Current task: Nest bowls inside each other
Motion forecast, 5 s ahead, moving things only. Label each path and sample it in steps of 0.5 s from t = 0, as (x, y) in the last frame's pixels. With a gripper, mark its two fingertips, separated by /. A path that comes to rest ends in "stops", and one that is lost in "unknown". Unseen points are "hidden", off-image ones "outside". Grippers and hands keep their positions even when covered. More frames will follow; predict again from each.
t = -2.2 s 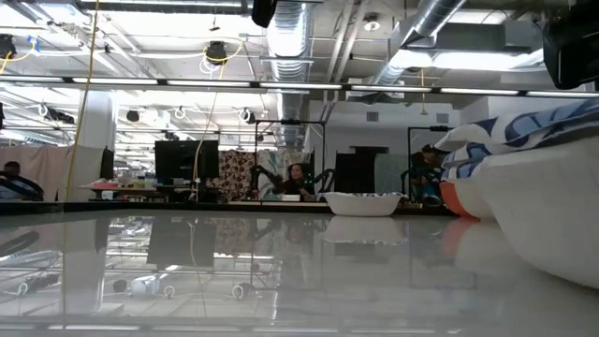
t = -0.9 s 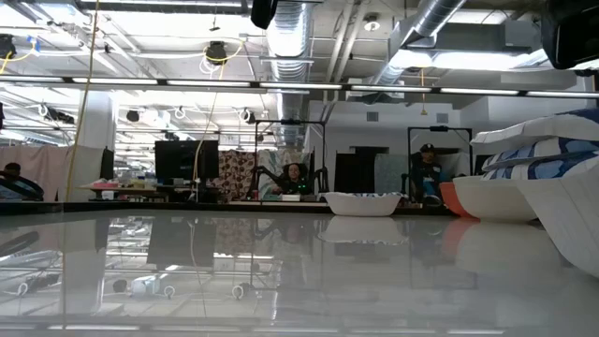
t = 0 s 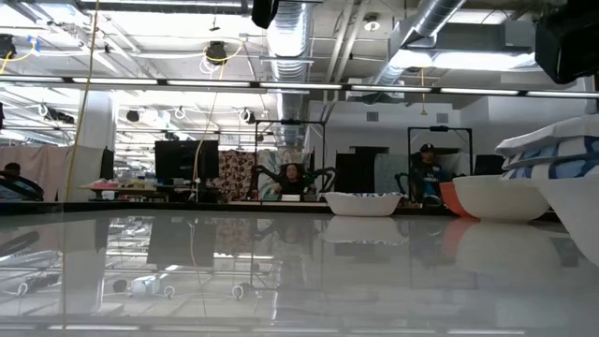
robot's left gripper: outside outside outside outside outside outside (322, 37)/(328, 23) (302, 70)/(310, 58) (286, 88)/(293, 80) (282, 91)/(288, 84) (281, 91)/(287, 84)
robot's right gripper: outside outside outside outside/(596, 126) (460, 66)/(455, 84) (397, 90)/(401, 100) (378, 114)/(389, 121) (393, 142)/(409, 147) (388, 168)/(403, 177) (392, 185)/(408, 193) (377, 196)/(391, 205)

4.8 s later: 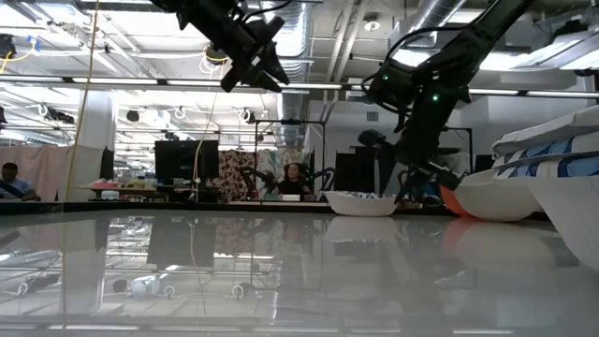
blue-patterned paper bowl: (361, 203) (350, 203) (350, 203) (348, 203) (339, 201) (326, 190) (316, 187) (300, 175) (300, 158) (321, 137) (356, 113)
cream bowl: (501, 195) (516, 198) stops
robot's left gripper: (282, 90)/(288, 83) (280, 91)/(287, 85) (278, 94)/(285, 88) (278, 94)/(285, 88) (278, 94)/(285, 88) (280, 93)/(287, 86) (283, 82)/(289, 74) (276, 67)/(282, 59) (271, 74)/(277, 65) (278, 67)/(284, 56) (295, 39)/(301, 26)
robot's right gripper: (376, 195)/(391, 205) (371, 190)/(384, 200) (377, 194)/(385, 200) (379, 196)/(382, 198) (364, 190)/(365, 190) (357, 164)/(357, 165) (350, 162)/(351, 163) (337, 147)/(338, 148) (334, 136)/(335, 137) (357, 111)/(358, 112) (395, 78)/(396, 79)

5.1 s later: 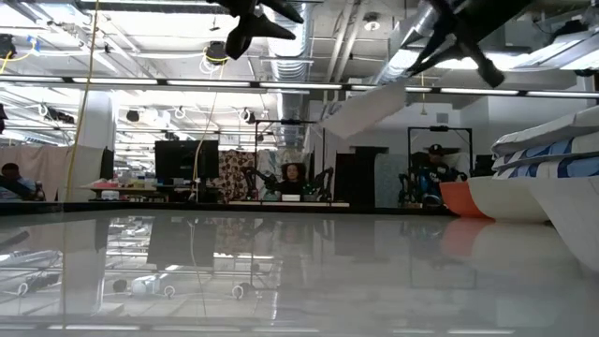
blue-patterned paper bowl: (363, 109) (382, 89) (393, 47) (401, 28) (419, 8) (451, 0) (492, 0) (554, 37) (595, 74) (597, 97) (591, 82)
robot's left gripper: (297, 36)/(303, 23) (303, 23)/(309, 8) (312, 0)/outside outside outside outside outside outside outside outside outside
robot's right gripper: (404, 76)/(405, 77) (429, 51)/(430, 52) (455, 9)/(456, 11) outside outside outside outside outside outside outside outside

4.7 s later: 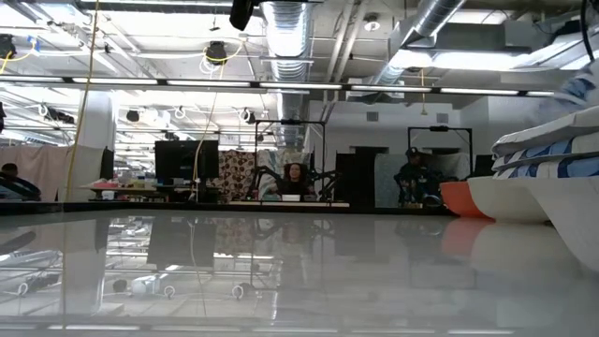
blue-patterned paper bowl: (597, 105) (585, 67) (594, 105) (594, 134) (594, 147) (592, 155) (588, 153) (584, 144) (580, 139) stops
stack of blue-patterned paper bowls: (597, 188) (597, 188) (597, 188) (597, 189) (597, 190) (593, 191) (586, 193) (580, 194) stops
robot's left gripper: outside outside outside outside (307, 0)/outside (307, 0)/outside (306, 2)/outside (305, 3)/outside (305, 3)/outside outside outside

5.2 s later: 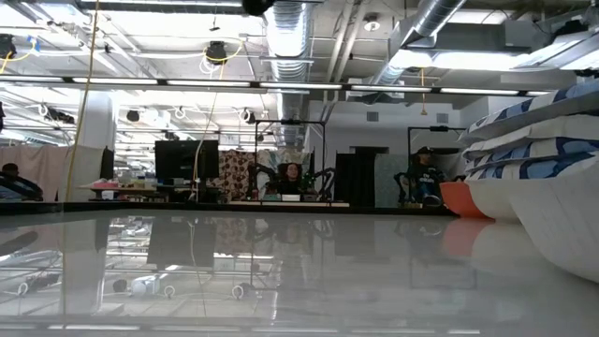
robot's left gripper: outside outside (298, 31)/(301, 21) outside outside outside (322, 45)/(327, 35) outside outside (285, 88)/(291, 76) (331, 62)/(335, 38)

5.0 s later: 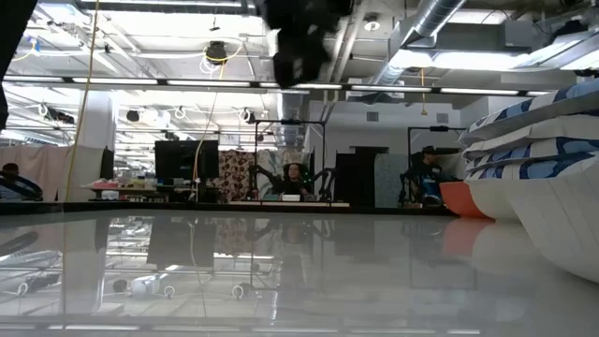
pink bowl: hidden hidden hidden hidden hidden hidden hidden hidden hidden (597, 2) (545, 11)
robot's left gripper: (331, 62)/(335, 38) (354, 61)/(358, 44) (359, 63)/(364, 37) (363, 61)/(369, 35) (366, 66)/(373, 42) (360, 74)/(366, 52) (360, 72)/(367, 52) (364, 60)/(370, 36) outside outside outside
robot's right gripper: outside outside outside outside outside outside outside outside outside outside (546, 51)/(545, 52)

